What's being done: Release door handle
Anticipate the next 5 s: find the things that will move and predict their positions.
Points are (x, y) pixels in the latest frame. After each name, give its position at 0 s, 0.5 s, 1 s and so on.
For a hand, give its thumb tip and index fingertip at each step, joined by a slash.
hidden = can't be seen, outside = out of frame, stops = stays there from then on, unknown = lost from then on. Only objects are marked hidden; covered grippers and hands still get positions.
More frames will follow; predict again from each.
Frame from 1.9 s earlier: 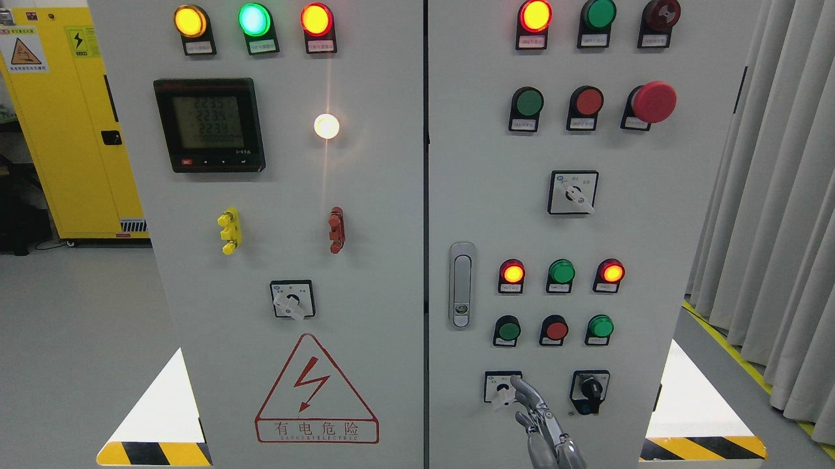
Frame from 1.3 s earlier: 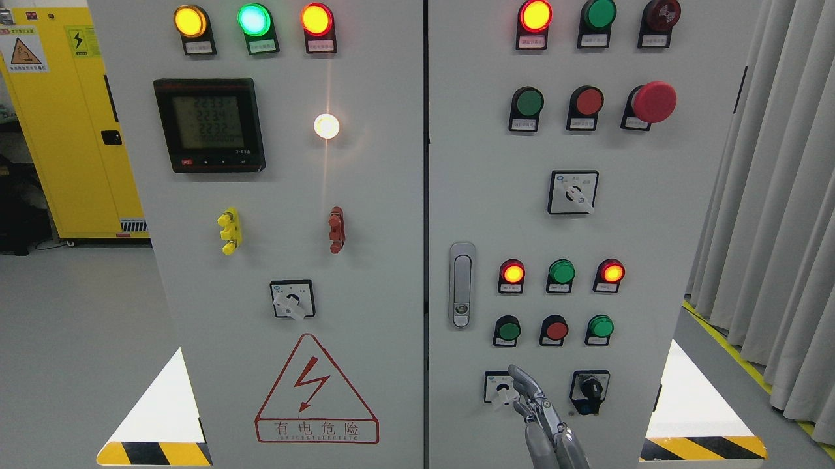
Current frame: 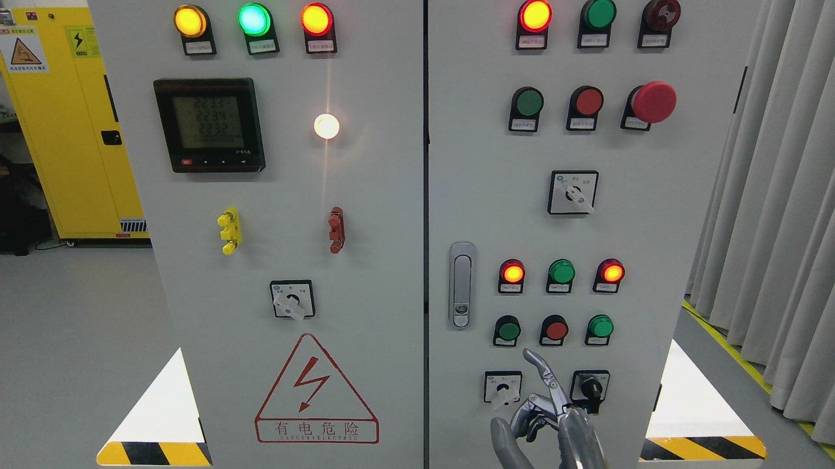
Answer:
robot hand: (497, 421)/(526, 350) (491, 417)/(524, 344) (481, 422)/(511, 347) (472, 417)/(498, 340) (453, 410)/(478, 332) (443, 403)/(468, 326) (435, 395)/(461, 319) (433, 388)/(460, 314) (433, 382)/(461, 309) stops

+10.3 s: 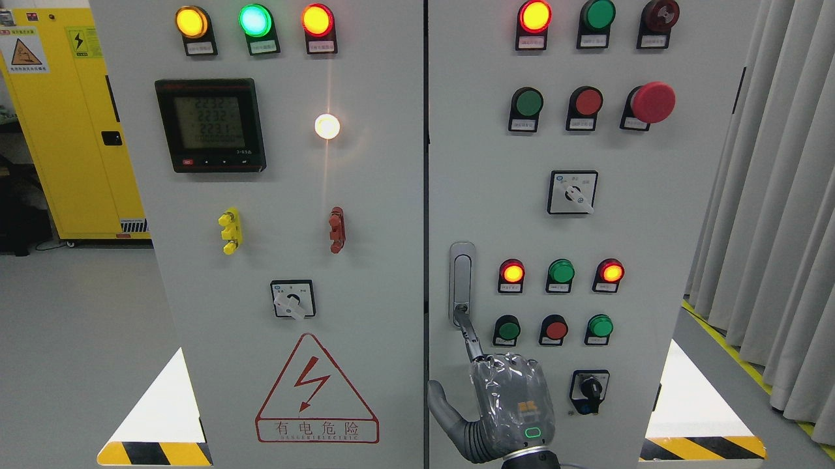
robot hand: (433, 383)/(459, 311) (433, 383)/(459, 312) (433, 385)/(459, 313) (432, 386)/(459, 313) (432, 388)/(459, 315) (433, 390)/(458, 318) (434, 390)/(457, 323) (436, 389)/(456, 331) (441, 387)/(457, 353) (443, 385)/(468, 378) (441, 373)/(481, 380)

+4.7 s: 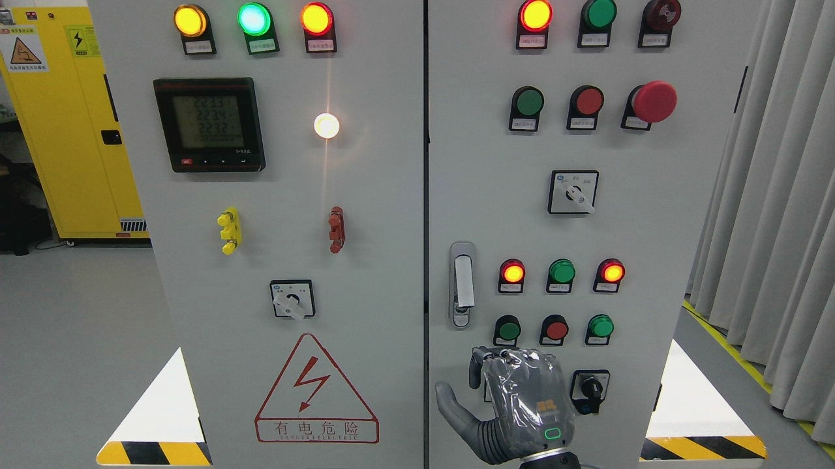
robot hand: (441, 384)/(474, 384) (441, 365)/(487, 377) (441, 350)/(488, 363) (442, 335)/(489, 350) (443, 321)/(489, 337) (444, 311)/(488, 330) (446, 307)/(488, 327) (447, 305)/(488, 325) stops

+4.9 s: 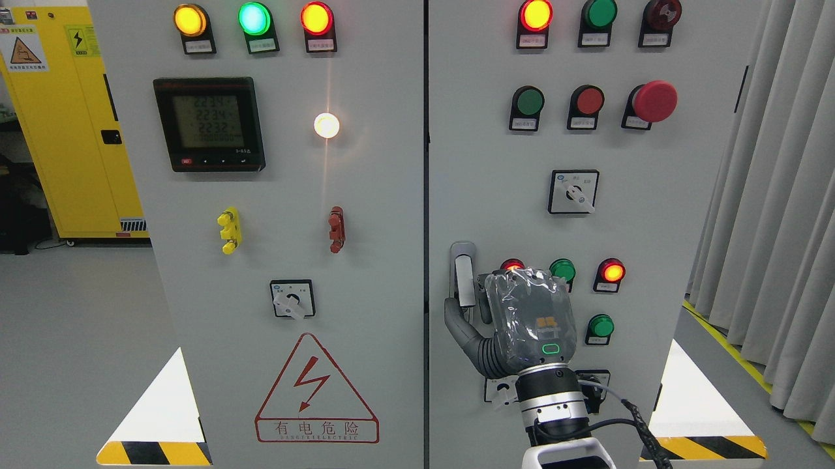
robot hand: (450, 300)/(489, 322) (454, 297)/(491, 322) (456, 297)/(492, 322) (458, 297)/(493, 323) (459, 297)/(495, 323) (461, 297)/(497, 324) (462, 297)/(500, 324) (464, 297)/(501, 324) (467, 294)/(503, 323) (472, 292)/(506, 322) (475, 292)/(508, 321)

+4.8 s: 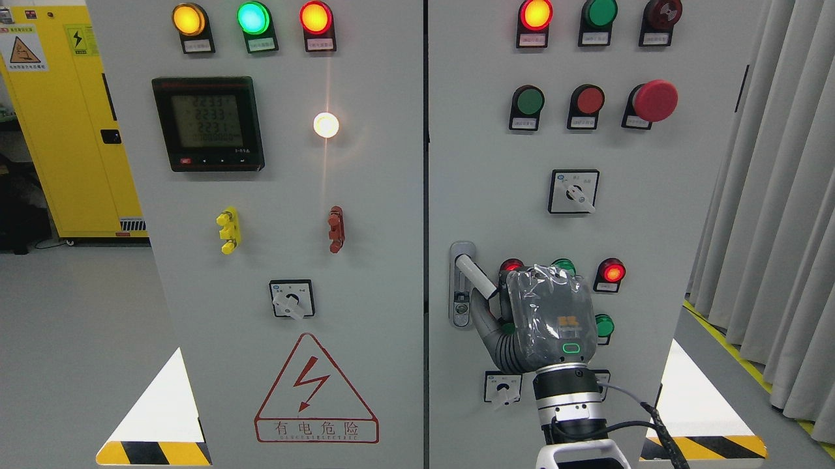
robot hand: (475, 292)/(508, 322) (476, 291)/(510, 320) (476, 290)/(512, 319) (476, 289)/(514, 315) (477, 287)/(516, 312) (479, 283)/(520, 307) (480, 280)/(521, 304) (482, 279)/(524, 304) (488, 291)/(526, 316) (488, 325)/(515, 337) (518, 347)/(534, 324)

